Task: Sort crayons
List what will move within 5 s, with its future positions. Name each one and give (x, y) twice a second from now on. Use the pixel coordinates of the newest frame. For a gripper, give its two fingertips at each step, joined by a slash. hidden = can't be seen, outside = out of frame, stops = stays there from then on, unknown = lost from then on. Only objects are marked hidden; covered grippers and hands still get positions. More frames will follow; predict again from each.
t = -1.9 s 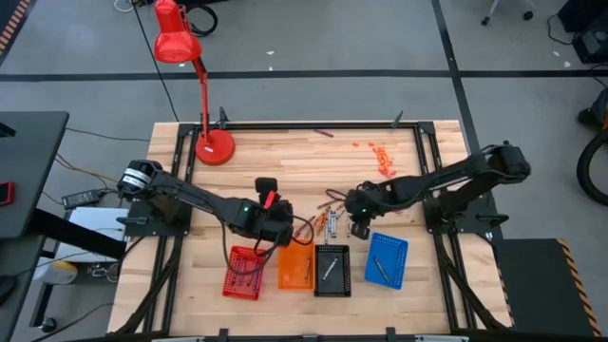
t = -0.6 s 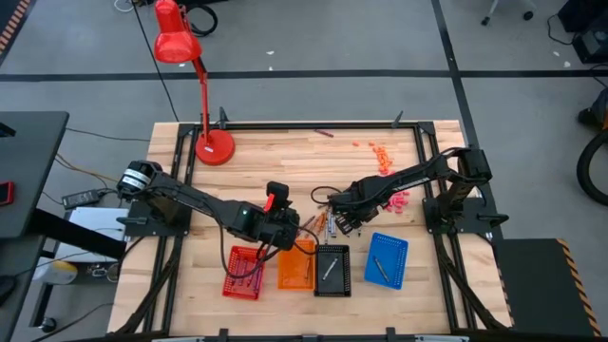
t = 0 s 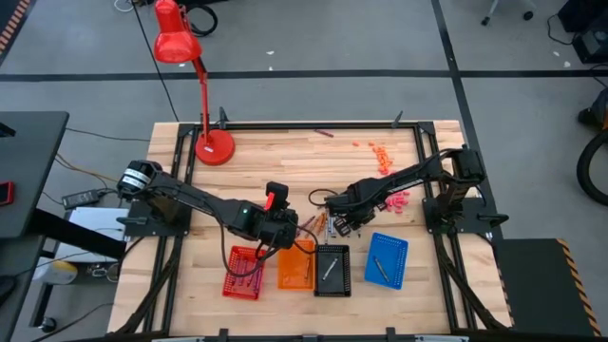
robot's left gripper: (289, 203)/(288, 209) (289, 201)/(288, 207) (280, 200)/(279, 207) (267, 200)/(267, 207) (266, 215)/(267, 221) (266, 220)/(267, 227) (269, 221)/(271, 228) (270, 221)/(271, 228) (270, 218)/(272, 225) (275, 218)/(277, 225) (275, 218)/(277, 225)
robot's right gripper: (356, 226)/(360, 223) (355, 223)/(356, 222) (340, 222)/(341, 221) (327, 253)/(327, 251) (331, 261)/(330, 257) (333, 242)/(330, 235) (330, 209)/(328, 203) (332, 203)/(330, 197) (335, 204)/(334, 199) (333, 202)/(333, 202) (331, 200)/(331, 200)

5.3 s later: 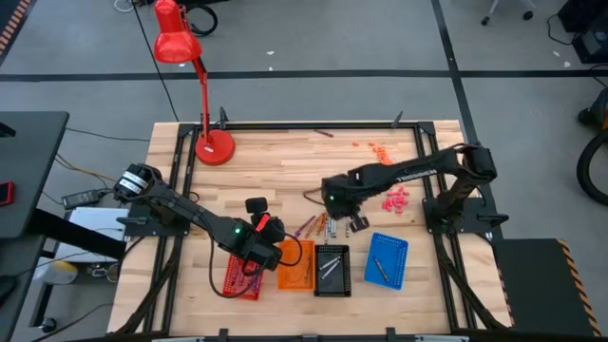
robot's right gripper: (340, 213)/(340, 212) (361, 237)/(361, 236) (388, 248)/(387, 247) (397, 252)/(396, 251) (387, 258)/(384, 258) (377, 246)/(372, 246) (356, 233)/(352, 230) (338, 219)/(335, 215) (340, 216)/(338, 212) (342, 216)/(340, 212) (344, 209)/(342, 206)

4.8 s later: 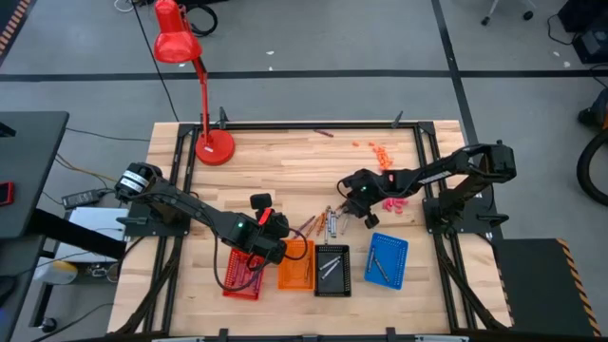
dark gray crayon: (344, 203) (344, 202) (344, 202) (339, 206) (333, 214) (335, 249) (333, 266) (333, 270) stops
robot's right gripper: (343, 212)/(341, 208) (346, 209)/(344, 205) (347, 207)/(347, 206) (343, 203)/(343, 203) (333, 219)/(332, 218) (335, 255)/(334, 254) (336, 266)/(335, 265) (335, 261)/(332, 257) (336, 226)/(335, 222) (340, 223)/(337, 216) (342, 222)/(339, 214)

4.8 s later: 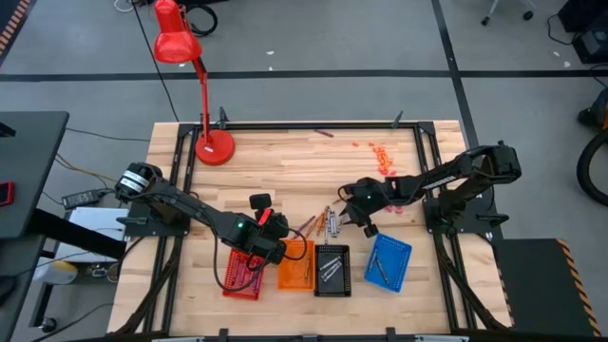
orange crayon: (343, 198) (343, 198) (343, 198) (343, 197) (344, 196) (342, 196) (332, 205) (330, 217) stops
robot's left gripper: (279, 214)/(281, 221) (280, 214)/(281, 221) (280, 215)/(282, 222) (280, 215)/(282, 222) (280, 215)/(282, 222) (286, 213)/(288, 220) (303, 206)/(305, 213) (323, 212)/(323, 220) (326, 216)/(326, 224) (328, 216)/(328, 224) (328, 217)/(328, 219)
robot's right gripper: (343, 223)/(339, 216) (338, 220)/(335, 212) (333, 204)/(332, 197) (342, 200)/(340, 193) (344, 199)/(343, 198) (340, 197)/(340, 196) (332, 202)/(332, 201) (333, 221)/(332, 220) stops

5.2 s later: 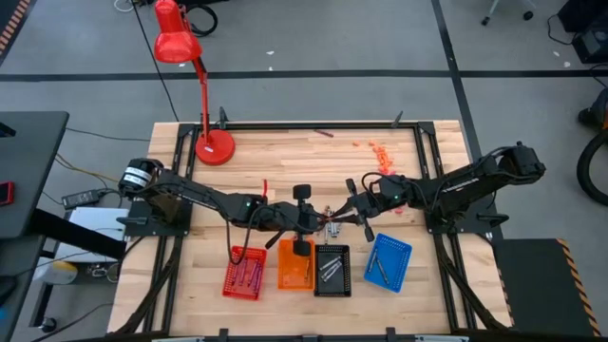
orange crayon: (328, 219) hidden hidden hidden hidden (303, 265) stops
robot's left gripper: (328, 217)/(329, 219) (313, 226)/(313, 228) (297, 253)/(297, 255) (295, 261)/(295, 263) (293, 262)/(293, 264) (296, 257)/(296, 264) (305, 231)/(305, 239) (307, 219)/(309, 226) (309, 218)/(311, 225) (307, 217)/(308, 221) (306, 219)/(306, 220)

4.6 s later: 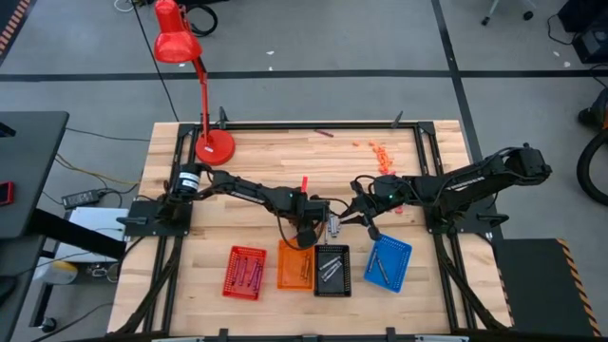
robot's left gripper: (307, 218)/(308, 220) (305, 219)/(305, 220) (303, 215)/(303, 216) (289, 209)/(290, 210) (281, 205)/(281, 206) (279, 208)/(280, 209) (273, 231)/(274, 232) (259, 249)/(260, 250) (245, 259)/(246, 260) (246, 260)/(247, 261) (246, 264)/(247, 265)
robot's right gripper: (340, 223)/(339, 219) (340, 223)/(339, 219) (340, 223)/(339, 219) (340, 223)/(339, 219) (340, 223)/(339, 219) (340, 223)/(339, 219) (341, 223)/(339, 219) (337, 221)/(335, 216) (332, 210)/(331, 205) stops

